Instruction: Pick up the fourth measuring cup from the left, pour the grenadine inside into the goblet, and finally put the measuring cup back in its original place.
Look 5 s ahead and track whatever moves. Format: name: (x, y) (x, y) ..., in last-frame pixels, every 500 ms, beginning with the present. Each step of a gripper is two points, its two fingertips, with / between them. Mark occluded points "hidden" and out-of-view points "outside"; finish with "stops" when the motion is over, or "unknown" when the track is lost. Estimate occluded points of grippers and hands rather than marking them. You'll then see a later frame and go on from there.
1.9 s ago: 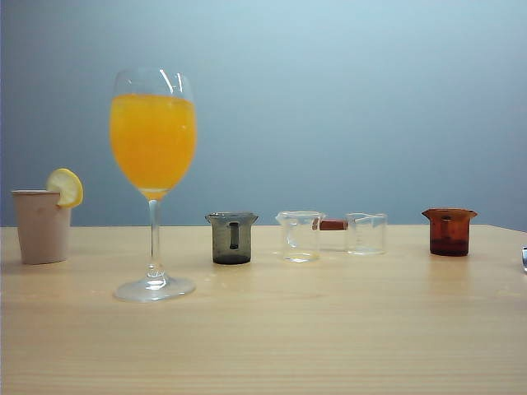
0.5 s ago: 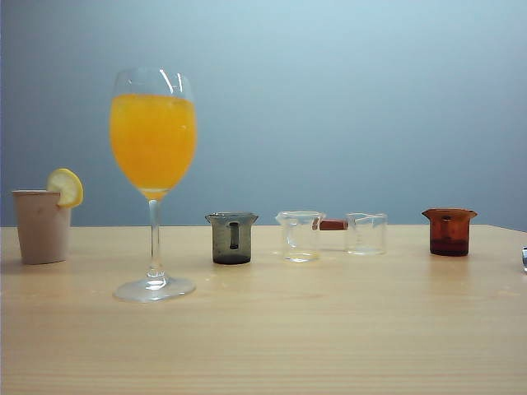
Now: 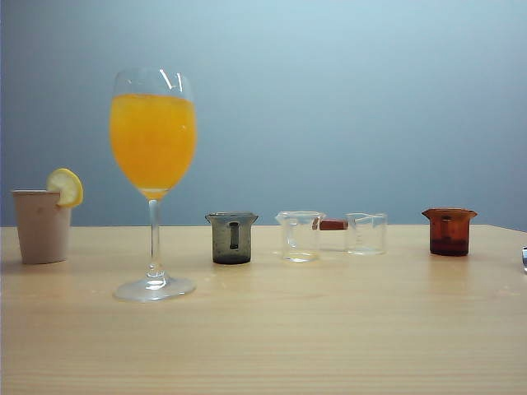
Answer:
robot's right gripper: outside (484, 62)/(484, 62) (449, 148)/(449, 148) (416, 188)/(469, 194) (417, 208)/(480, 214) (426, 220)/(487, 226) (420, 220)/(478, 226) (419, 236)/(475, 242) (418, 234)/(473, 240) (419, 235)/(471, 242) (415, 238)/(464, 244)

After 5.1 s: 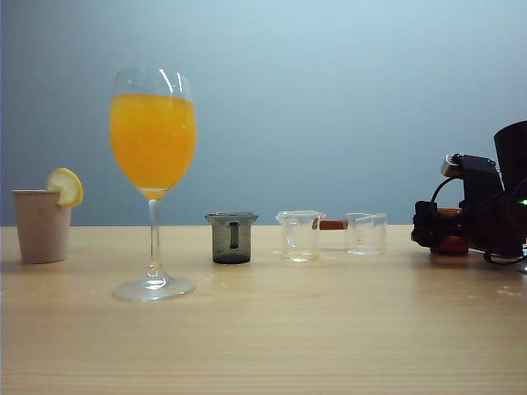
amber glass measuring cup: (450, 231) (449, 230) (447, 210) (434, 150) (395, 63) (312, 29) (267, 22) (238, 29) (222, 33) (216, 39) (215, 40)
robot's right gripper: (414, 238)/(464, 245) (425, 238)/(454, 241) (425, 236)/(453, 239) (420, 166)/(446, 170) (377, 73)/(403, 81) (270, 26)/(300, 41) (242, 26)/(276, 38) (211, 39)/(244, 45) (192, 48)/(225, 50) (189, 58)/(221, 57) (189, 59)/(220, 54)

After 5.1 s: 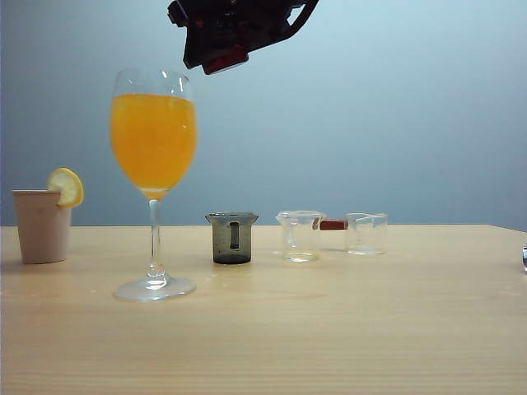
amber glass measuring cup: (215, 40) (208, 41) (204, 45) (198, 48) (199, 48) (201, 47) (203, 47) (199, 45) (197, 44) (193, 42) (187, 39)
robot's right gripper: (190, 59)/(220, 54) (184, 61)/(214, 55) (178, 69)/(205, 59) (180, 73)/(205, 57) (182, 74)/(203, 55) (185, 79)/(202, 56) (193, 82)/(207, 57) (183, 78)/(197, 52) (184, 78)/(196, 51) (174, 75)/(184, 47) (179, 76)/(185, 45)

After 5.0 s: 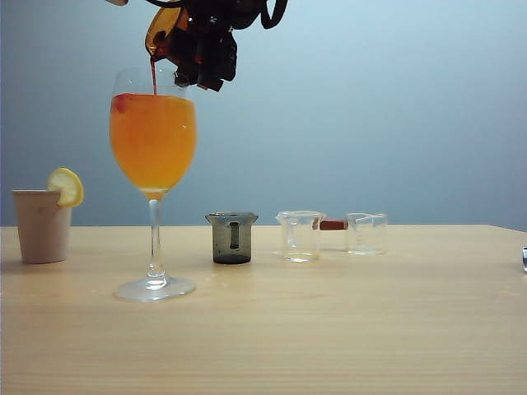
amber glass measuring cup: (187, 39) (188, 39) (189, 39) (189, 39) (193, 39) (194, 37) (194, 36) (194, 34) (189, 31) (182, 27) (179, 22)
robot's right gripper: (179, 76)/(185, 45) (179, 77)/(185, 45) (180, 77)/(184, 45) (180, 77)/(184, 44) (185, 77)/(187, 44) (187, 74)/(188, 40) (187, 73)/(188, 39) (188, 73)/(186, 39) (185, 67)/(183, 31) (177, 64)/(171, 27) (174, 56)/(166, 18)

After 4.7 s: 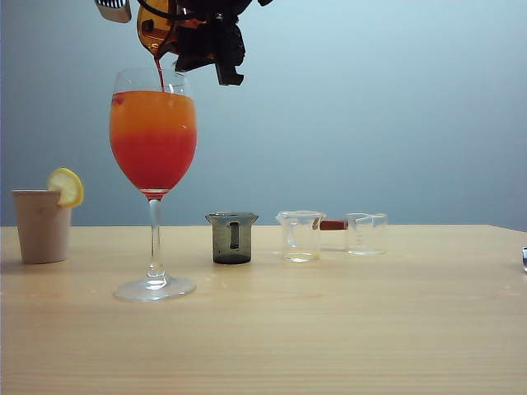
amber glass measuring cup: (181, 26) (178, 21) (176, 18) (176, 17) (178, 15) (178, 15) (178, 15) (176, 14) (171, 14) (172, 13) (186, 15)
robot's right gripper: (177, 63)/(170, 25) (173, 53)/(164, 14) (171, 52)/(157, 13) (170, 51)/(152, 12) (169, 46)/(151, 6) (169, 46)/(151, 6) (169, 46)/(151, 6) (169, 46)/(151, 6) (166, 47)/(156, 7) (168, 47)/(165, 9) (174, 49)/(184, 17)

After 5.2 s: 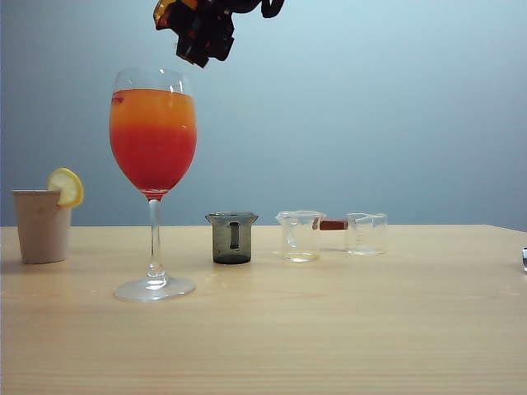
amber glass measuring cup: (193, 16) (223, 1) (283, 0) (332, 1) (381, 30) (419, 88) (436, 144) (441, 189) (438, 214) (434, 226) (433, 230)
robot's right gripper: (179, 48)/(193, 19) (198, 17)/(225, 5) (255, 6)/(284, 3) (309, 11)/(338, 6) (360, 38)/(389, 33) (405, 96)/(436, 92) (421, 156)/(451, 154) (417, 199)/(447, 198) (415, 223)/(445, 223) (412, 235)/(441, 234) (412, 239)/(445, 238)

